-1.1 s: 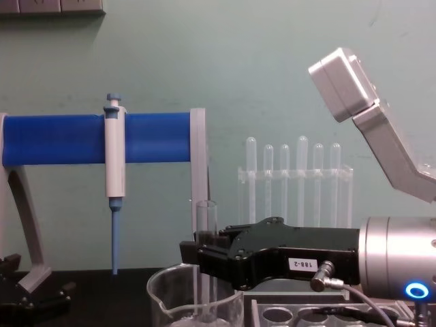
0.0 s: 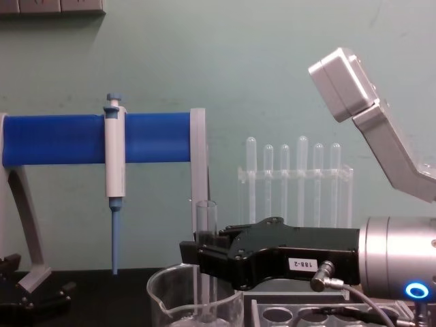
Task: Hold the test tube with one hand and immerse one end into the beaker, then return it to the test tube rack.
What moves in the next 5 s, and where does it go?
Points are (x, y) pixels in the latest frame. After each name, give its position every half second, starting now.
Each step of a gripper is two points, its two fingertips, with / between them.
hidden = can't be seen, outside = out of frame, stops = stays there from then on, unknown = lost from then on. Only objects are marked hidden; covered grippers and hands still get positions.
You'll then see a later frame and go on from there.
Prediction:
glass test tube: (206, 285) (206, 283) (209, 249) (218, 186) (253, 141) (301, 169) (323, 212) (330, 248) (331, 275) (329, 291) (330, 305)
right gripper: (187, 253)/(200, 240) (188, 249)/(200, 237) (191, 208)/(204, 199) (202, 137)/(216, 132) (241, 90)/(253, 88) (289, 120)/(298, 115) (308, 167)/(316, 159) (314, 205)/(322, 195) (314, 236)/(322, 224) (313, 253)/(321, 240) (307, 260)/(322, 239)

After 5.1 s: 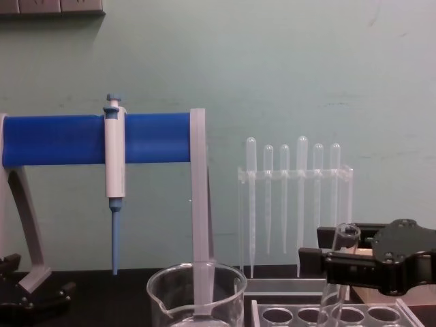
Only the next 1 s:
right gripper: (305, 261)/(323, 238) (327, 164)/(365, 152) (384, 187)/(388, 180)

